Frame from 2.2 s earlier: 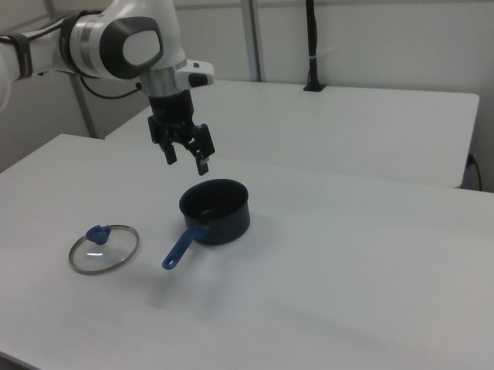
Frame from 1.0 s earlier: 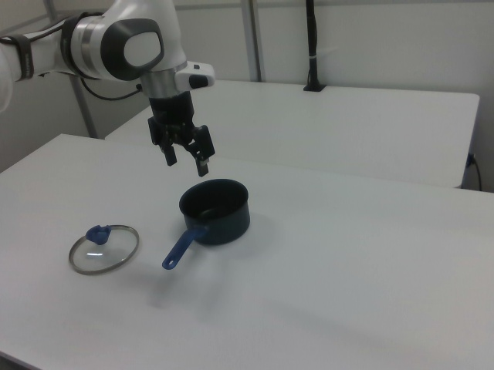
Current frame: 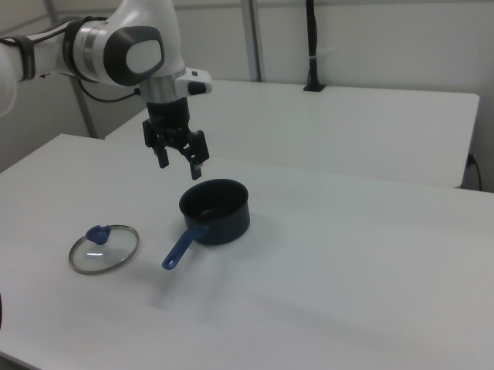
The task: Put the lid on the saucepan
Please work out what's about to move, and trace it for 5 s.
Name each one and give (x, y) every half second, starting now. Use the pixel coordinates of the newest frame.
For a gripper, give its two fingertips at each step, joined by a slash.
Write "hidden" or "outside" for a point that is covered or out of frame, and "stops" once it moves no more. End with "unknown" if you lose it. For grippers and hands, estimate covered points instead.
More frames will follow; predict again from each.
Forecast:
glass lid with blue knob: (104, 249) (104, 249) (104, 249) (104, 249) (104, 249) (104, 249) (103, 247) (122, 230) (148, 207) (171, 191) (188, 192)
gripper: (195, 177)/(165, 167) (168, 173)/(137, 166) (130, 190)/(98, 185) (112, 215)/(82, 210) (109, 229)/(80, 225) (111, 236)/(86, 234) (110, 237)/(90, 235) (110, 218)/(90, 216) (149, 185)/(130, 180) (185, 184)/(167, 177) (203, 189)/(189, 181)

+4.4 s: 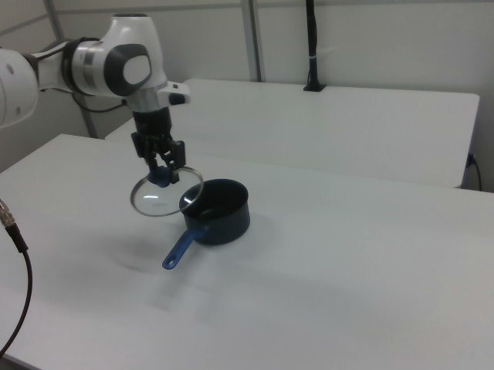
glass lid with blue knob: (167, 191) (183, 192) (199, 193) (215, 194) (214, 195) (212, 197) (213, 196) (213, 195) (210, 196) (207, 198) (203, 199)
gripper: (174, 182)/(156, 176) (200, 188)/(184, 180) (212, 188)/(200, 178) (218, 189)/(208, 178) (219, 192)/(209, 181) (217, 191)/(207, 179) (218, 188)/(209, 176) (218, 190)/(209, 179) (215, 190)/(205, 179) (213, 190)/(203, 179) (208, 192)/(196, 183)

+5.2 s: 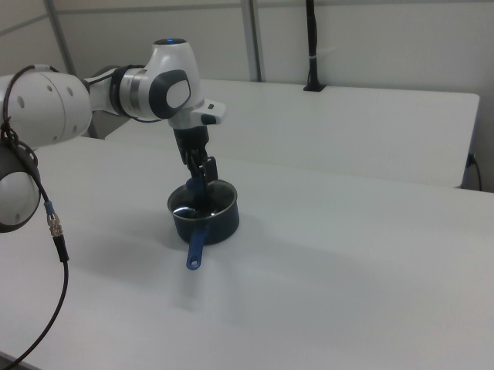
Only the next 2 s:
gripper: (208, 192)/(196, 183) (209, 202)/(194, 188) (204, 195)/(186, 183) (191, 179)/(166, 171) (193, 175)/(162, 168)

